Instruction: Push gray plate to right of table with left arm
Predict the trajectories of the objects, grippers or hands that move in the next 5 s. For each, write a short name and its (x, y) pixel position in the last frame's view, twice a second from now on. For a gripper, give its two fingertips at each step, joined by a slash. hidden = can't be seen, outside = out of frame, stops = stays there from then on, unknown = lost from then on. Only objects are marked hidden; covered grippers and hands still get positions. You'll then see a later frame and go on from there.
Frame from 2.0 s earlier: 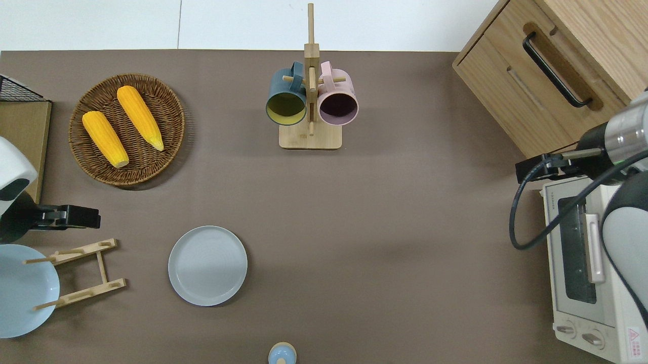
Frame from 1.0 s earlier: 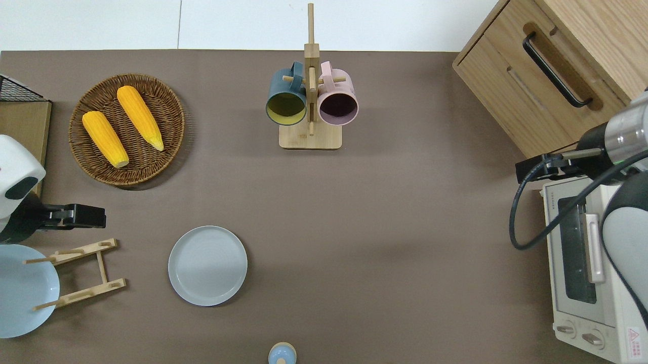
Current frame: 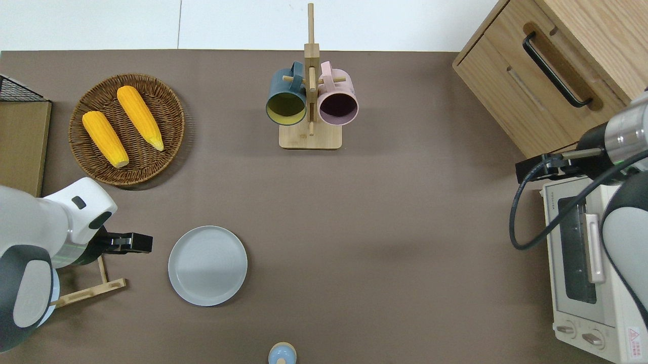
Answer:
gray plate: (208, 265) (208, 265) (208, 265) (208, 265) (208, 265) (208, 265) (208, 265) (209, 263) (242, 256) (268, 257) (319, 261)
robot's left gripper: (145, 250)/(99, 252) (155, 257)/(111, 259) (163, 260)/(122, 262) (180, 264)/(142, 266) (189, 266)/(154, 267) (183, 265)/(159, 266) (176, 263)/(174, 264) (181, 263)/(180, 263) (208, 261)/(207, 261) (249, 263)/(248, 263) (282, 268)/(281, 269)

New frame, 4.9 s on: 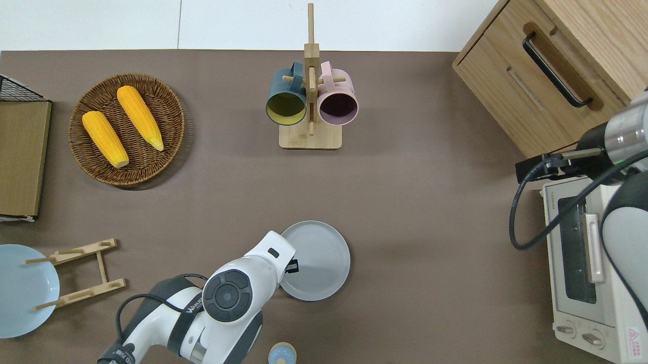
gray plate: (313, 261) (337, 262) (360, 263) (408, 257) (416, 256) stops
robot's left gripper: (274, 267)/(273, 267) (306, 269)/(305, 270) (343, 272)/(342, 273) (373, 267)/(372, 267) (383, 266)/(379, 267) (398, 259)/(369, 267) (398, 256)/(364, 265) (380, 244)/(343, 251) (335, 230)/(295, 237) (269, 221)/(227, 225) (209, 221)/(164, 222)

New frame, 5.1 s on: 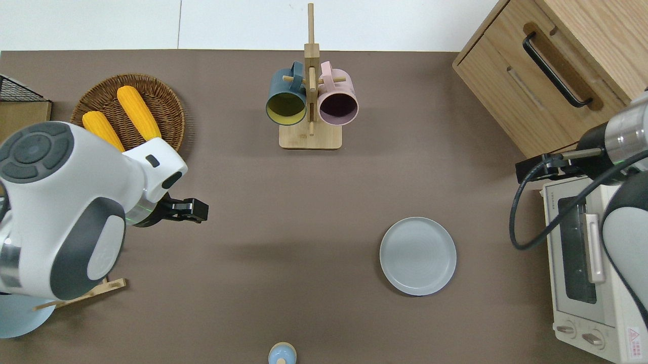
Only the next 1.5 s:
robot's left gripper: (193, 221)/(147, 221) (135, 223)/(86, 223) (112, 222)/(61, 220) (108, 222)/(56, 220)

